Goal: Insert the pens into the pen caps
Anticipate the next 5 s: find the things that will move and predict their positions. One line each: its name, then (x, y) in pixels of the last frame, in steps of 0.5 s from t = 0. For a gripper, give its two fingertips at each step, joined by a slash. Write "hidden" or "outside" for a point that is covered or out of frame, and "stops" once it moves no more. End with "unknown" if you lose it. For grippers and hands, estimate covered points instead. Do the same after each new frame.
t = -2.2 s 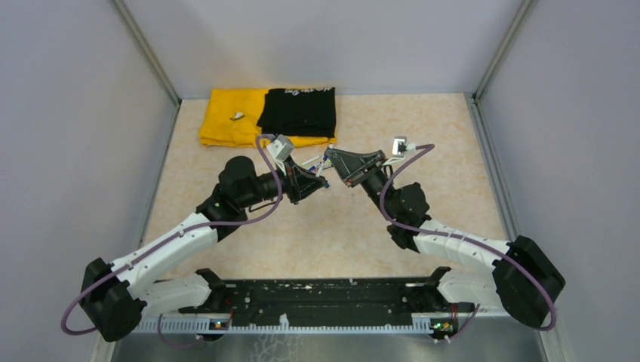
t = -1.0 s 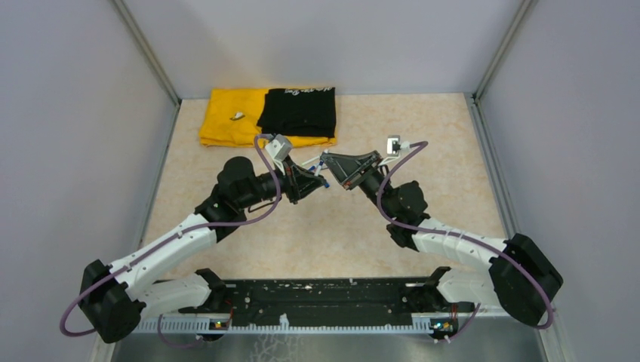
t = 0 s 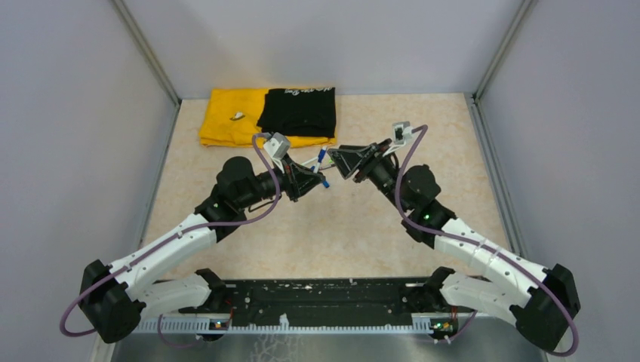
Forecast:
thin white pen with blue tip: (318, 165) (318, 166) (318, 167) (319, 169) (321, 172) (324, 175) (326, 178) (328, 177) (329, 174) (325, 165) (321, 157)
slim blue pen cap: (322, 155) (322, 157) (322, 158) (323, 160) (325, 163) (326, 168) (329, 170) (331, 169) (333, 164) (330, 156) (324, 149)
robot's left gripper: (324, 176)/(325, 177) (324, 177)/(325, 178) (325, 178)/(326, 179) (324, 179)/(325, 180) (325, 181)/(326, 183) (326, 185)/(327, 186) (329, 189)/(330, 190) (333, 191)/(334, 192) (336, 187)/(337, 189) (331, 174)/(332, 176) (322, 167)/(323, 168)
robot's right gripper: (330, 148)/(340, 145) (319, 143)/(330, 140) (317, 149)/(323, 147) (317, 150)/(319, 149) (320, 155)/(321, 155) (321, 161)/(323, 160) (325, 165)/(326, 165) (327, 164)/(329, 163) (331, 161)/(333, 160) (326, 176)/(331, 173) (332, 192)/(339, 189)

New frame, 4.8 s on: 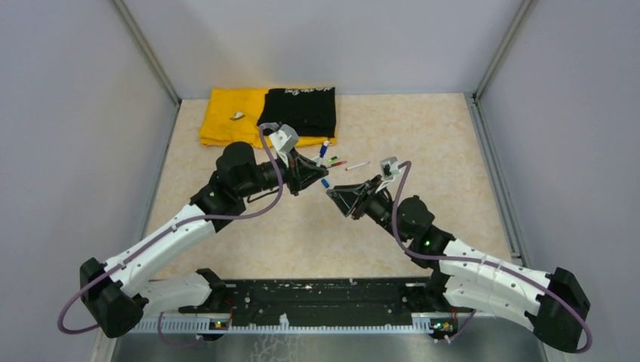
thin white pen with blue tip: (321, 157) hidden (267, 211) stops
slim blue pen cap: (324, 149) hidden hidden hidden (268, 199) stops
robot's left gripper: (327, 169)/(328, 171) (303, 179)/(305, 179) (276, 211)/(278, 211) (268, 214)/(270, 214) (259, 212)/(268, 211) (254, 189)/(271, 187) (251, 165)/(273, 165) (270, 156)/(291, 162) (295, 145)/(308, 154) (298, 141)/(306, 149) (303, 151)/(309, 158)
robot's right gripper: (328, 189)/(334, 186) (336, 198)/(345, 197) (330, 208)/(344, 205) (328, 211)/(341, 207) (329, 209)/(343, 206) (334, 201)/(349, 198) (356, 189)/(372, 189) (360, 192)/(376, 193) (354, 200)/(368, 200) (357, 206)/(370, 205) (357, 207)/(370, 207)

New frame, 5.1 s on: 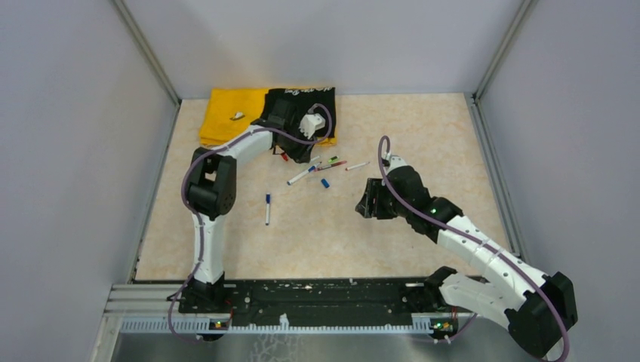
thin white pen with green tip: (311, 160) (311, 160) (311, 157) (319, 149) (330, 151) (348, 180) (348, 184) (349, 188) (346, 186) (346, 183) (335, 171)
robot's left gripper: (304, 155)/(310, 161) (304, 159)/(310, 165) (307, 161)/(307, 162) (309, 158)/(309, 158) (327, 160)/(328, 160) (343, 184)/(343, 184) (346, 186)/(346, 187) (348, 188)/(348, 189) (347, 188)/(351, 192) (349, 189)/(350, 190) (334, 177)/(335, 177)
robot's right gripper: (357, 207)/(370, 207) (357, 207)/(370, 207) (357, 207)/(370, 207) (357, 199)/(369, 201) (367, 169)/(376, 174) (359, 169)/(368, 176) (352, 172)/(360, 179) (353, 176)/(356, 179) (351, 175)/(352, 176) (348, 175)/(349, 176) (350, 172)/(359, 177)

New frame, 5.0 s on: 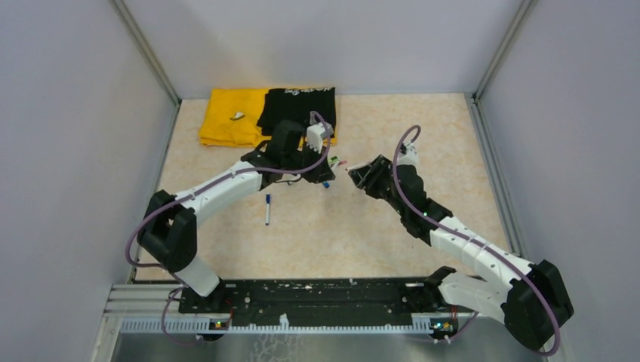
thin white pen with green tip: (334, 170) (318, 161) (302, 153) (299, 151) (299, 151) (300, 150) (300, 150) (301, 151) (312, 151) (334, 135) (343, 134)
green pen cap: (333, 158) (333, 158) (333, 158) (333, 158) (333, 158) (331, 160) (330, 161) hidden (341, 138) (359, 123) (361, 120)
robot's left gripper: (333, 175)/(334, 176) (306, 157)/(308, 158) (300, 156)/(302, 157) (300, 156)/(301, 157) (300, 156)/(301, 157) (300, 156)/(301, 157) (300, 157)/(301, 158) (301, 158)/(302, 159) (312, 160)/(313, 161) (338, 145)/(339, 147) (346, 145)/(347, 146)
robot's right gripper: (351, 171)/(359, 176) (346, 163)/(356, 167) (326, 152)/(337, 156) (327, 155)/(337, 158) (328, 157)/(338, 160) (327, 155)/(336, 158) (331, 156)/(335, 157) (326, 153)/(329, 153) (337, 133)/(340, 134) (361, 117)/(363, 117) (372, 109)/(373, 108)

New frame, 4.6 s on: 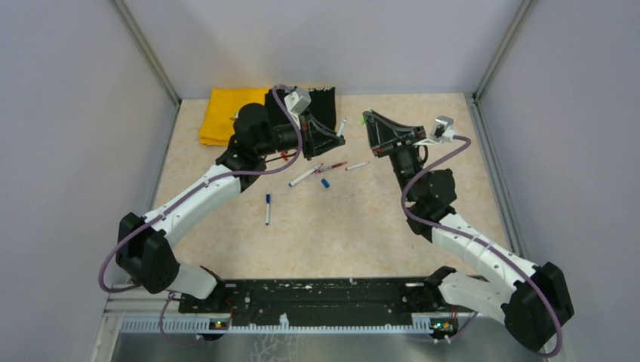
thin white pen with green tip: (341, 129) (344, 135) (344, 138) stops
green pen cap: (365, 118) (359, 120) (353, 123) (350, 124) (349, 126) (348, 131) (348, 132) (348, 131) stops
robot's left gripper: (344, 139)/(345, 141) (347, 148)/(348, 149) (347, 150)/(347, 151) stops
robot's right gripper: (368, 111)/(370, 110) (365, 113)/(367, 111) (356, 118)/(358, 116) (353, 119)/(354, 117) (352, 122)/(353, 120) (351, 125)/(352, 124) (350, 129)/(352, 127) (349, 128)/(351, 127) (348, 119)/(350, 117) stops

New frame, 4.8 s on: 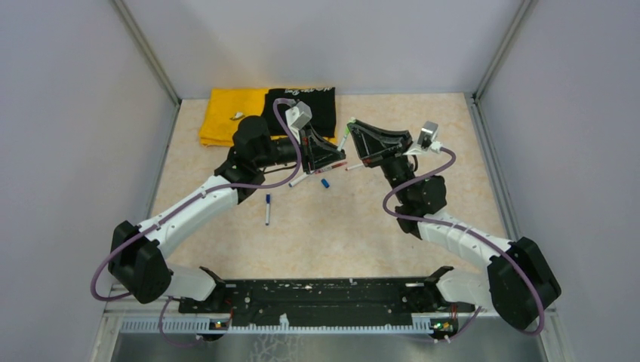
green pen cap: (350, 126) (349, 130) (350, 131) (351, 132) (351, 131) (351, 131) (351, 131) (351, 131) (350, 133) (350, 134) (349, 143)
robot's right gripper: (351, 121)/(353, 120) (351, 124)/(352, 122) (351, 131)/(353, 129) (348, 139)/(352, 135) (350, 145)/(358, 138) (360, 133)/(372, 126) (359, 109)/(377, 105) (347, 111)/(357, 109) (344, 121)/(350, 119) (345, 124)/(347, 123) (346, 131)/(348, 130)

